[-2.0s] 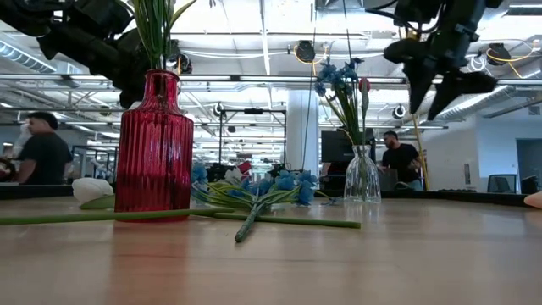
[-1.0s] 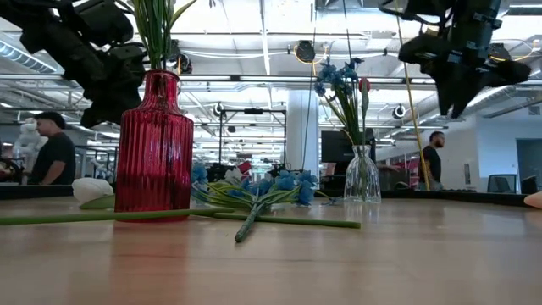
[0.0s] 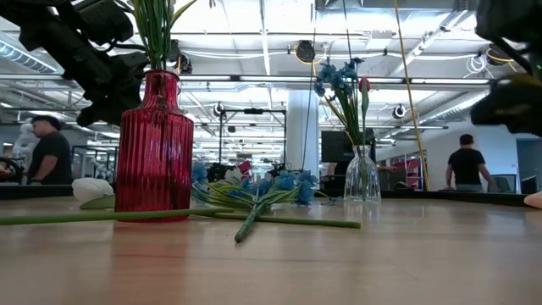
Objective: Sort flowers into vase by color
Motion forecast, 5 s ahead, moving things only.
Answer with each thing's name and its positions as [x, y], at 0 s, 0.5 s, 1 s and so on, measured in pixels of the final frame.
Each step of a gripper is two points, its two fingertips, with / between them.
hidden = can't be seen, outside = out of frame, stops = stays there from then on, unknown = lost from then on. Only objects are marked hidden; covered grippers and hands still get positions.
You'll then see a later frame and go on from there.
red ribbed glass vase: [154, 152] [154, 152] [154, 152] [154, 152] [154, 152] [154, 152] [154, 152] [145, 151] [129, 151] [114, 150] [111, 150]
peach tulip: [534, 200] [535, 198] [536, 194] [495, 152] [391, 50] [272, 28] [198, 34] [177, 27] [166, 23] [155, 19] [136, 24]
leafy green stem bunch: [157, 51] [157, 51] [157, 51] [157, 51] [157, 51] [157, 51] [157, 51] [148, 50] [134, 48] [121, 47] [118, 47]
robot's left gripper: [143, 134]/[150, 127] [143, 134]/[150, 127] [143, 134]/[150, 127] [144, 133]/[150, 127] [148, 130]/[153, 125] [155, 125]/[160, 118] [145, 129]/[151, 121] [118, 129]/[122, 120] [112, 126]/[116, 116] stops
robot's right gripper: outside outside outside outside [372, 77]/[372, 77] outside outside outside outside outside outside

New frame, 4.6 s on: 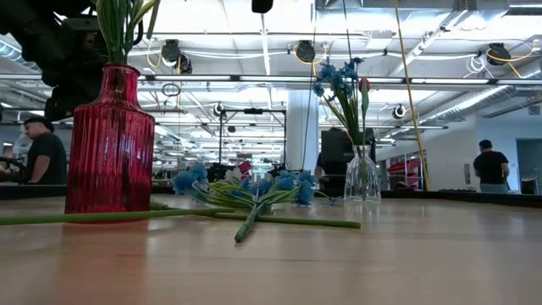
red ribbed glass vase: [111, 150] [111, 150] [111, 150] [111, 150] [111, 150] [117, 151] [123, 151] stops
peach tulip: [153, 19] [132, 25] [117, 30] [128, 34] [131, 42] [137, 50] [143, 58] [145, 63] stops
leafy green stem bunch: [118, 47] [118, 47] [118, 47] [118, 47] [118, 47] [123, 48] [128, 50] stops
robot's right gripper: outside outside outside outside outside [124, 34]/[124, 34] [133, 45]/[138, 52] [198, 42]/[206, 58] [325, 95]/[334, 104] [325, 144]/[338, 149] [266, 163]/[293, 175]

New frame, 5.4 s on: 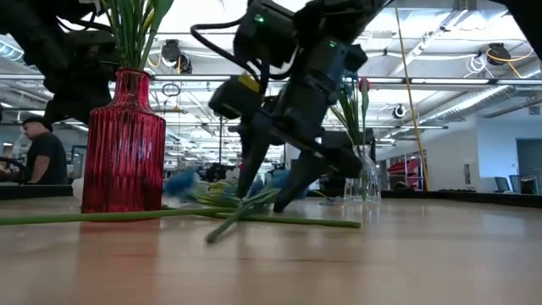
blue flower bunch: [240, 197] [284, 197] [308, 197] [308, 197] [305, 197] [303, 169] [345, 38] [374, 34] [369, 52] [364, 69] [359, 91]
robot's left gripper: [113, 133]/[118, 125] [112, 137]/[117, 129] [113, 136]/[117, 129] [113, 136]/[117, 129] [113, 136]/[117, 129] [118, 135]/[122, 129] [132, 134]/[134, 129] [150, 124]/[152, 118] [159, 115]/[162, 109] [165, 110]/[168, 103] [165, 110]/[168, 103]
robot's right gripper: [239, 200]/[272, 215] [275, 216]/[304, 219] [323, 179]/[343, 178] [321, 183]/[336, 181] [342, 228]/[350, 226] [344, 177]/[345, 177] [362, 57]/[363, 57] [366, 47]/[366, 47] [377, 51]/[377, 51] [361, 85]/[361, 85] [349, 116]/[349, 116]

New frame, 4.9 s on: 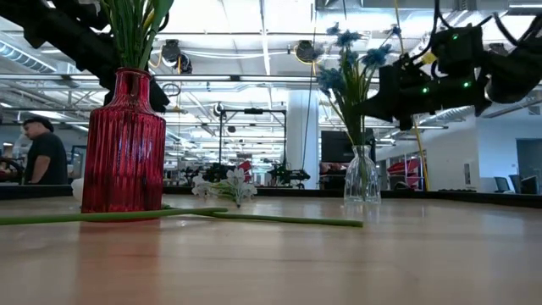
blue flower bunch: [360, 90] [356, 95] [353, 98] [350, 97] [347, 97] stops
red tulip: [364, 120] [363, 119] [363, 117] [366, 114] stops
blue flower bunch: [346, 109] [341, 109] [339, 108] [338, 106] [338, 105] stops
robot's left gripper: [165, 110]/[168, 103] [164, 110]/[168, 103] [164, 110]/[168, 103] [164, 110]/[168, 103] [164, 110]/[168, 103] [164, 110]/[168, 103] [163, 111]/[166, 104] [117, 139]/[120, 131] [99, 154]/[101, 146] [54, 169]/[63, 160] [60, 193]/[74, 185]
robot's right gripper: [351, 110]/[351, 110] [344, 131]/[344, 131] [341, 121]/[342, 122] [339, 127]/[340, 128] [344, 126]/[347, 130] [368, 112]/[370, 116] [394, 102]/[395, 103] [438, 133]/[438, 133] [436, 133]/[436, 133] [450, 136]/[450, 136] [452, 136]/[452, 136]

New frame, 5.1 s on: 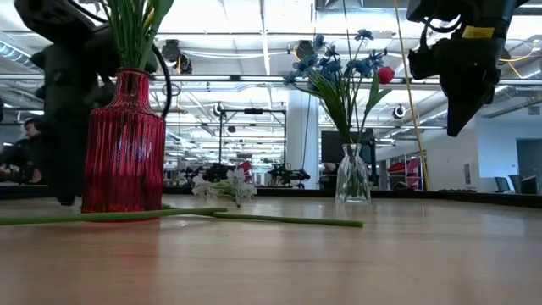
white tulip: [186, 208] [186, 201] [185, 201] [185, 201] [185, 201] [185, 201] [185, 201] [186, 201] [166, 195] [169, 139] [165, 64]
robot's left gripper: [67, 202]/[81, 195] [158, 187]/[171, 182] [171, 161]/[182, 154] [167, 178]/[180, 171] [156, 187]/[171, 182] [160, 183]/[175, 177] [166, 192]/[183, 186] [166, 203]/[185, 196] [171, 195]/[172, 195] [184, 127]/[184, 127] [177, 44]/[177, 44]
robot's right gripper: [451, 136]/[451, 136] [449, 136]/[449, 136] [445, 136]/[445, 136] [439, 135]/[439, 135] [439, 135]/[439, 135] [438, 135]/[438, 135] [437, 135]/[437, 135] [437, 134]/[437, 134] [432, 133]/[432, 133] [430, 132]/[430, 132] [426, 131]/[426, 131]

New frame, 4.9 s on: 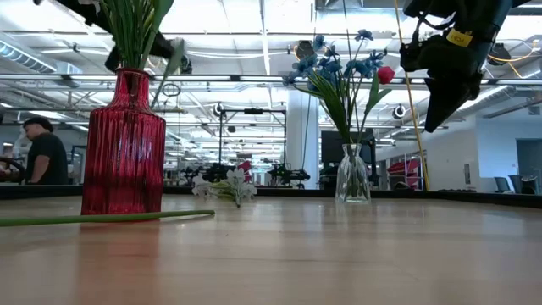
red ribbed glass vase: [125, 152] [125, 152] [125, 152] [125, 152] [125, 152] [125, 152] [96, 143] [66, 135] [36, 127] stops
peach tulip: [144, 66] [144, 66] [144, 66] [144, 66] [144, 66] [141, 66] [104, 53] [67, 39] [31, 25] stops
white tulip: [167, 71] [159, 36] [172, 30] [164, 29] [160, 32] [149, 34] [147, 35] [146, 36] [144, 37] [146, 51] [113, 34]
long green flower stem: [103, 218] [103, 218] [103, 218] [103, 218] [103, 218] [103, 218] [111, 220] [118, 222] [125, 224] stops
leafy green stem bunch: [130, 51] [130, 51] [130, 51] [130, 51] [129, 51] [128, 51] [92, 42] [56, 34] [20, 25] stops
robot's left gripper: [179, 58]/[179, 58] outside outside outside outside outside outside outside outside outside outside
robot's right gripper: [428, 131]/[428, 131] [417, 128]/[417, 128] [417, 128]/[417, 128] [417, 128]/[417, 128] [414, 126]/[414, 126] [411, 125]/[411, 125] [411, 125]/[411, 125] [405, 122]/[405, 122] [378, 108]/[378, 108] [365, 109]/[365, 109] [241, 65]/[241, 65]

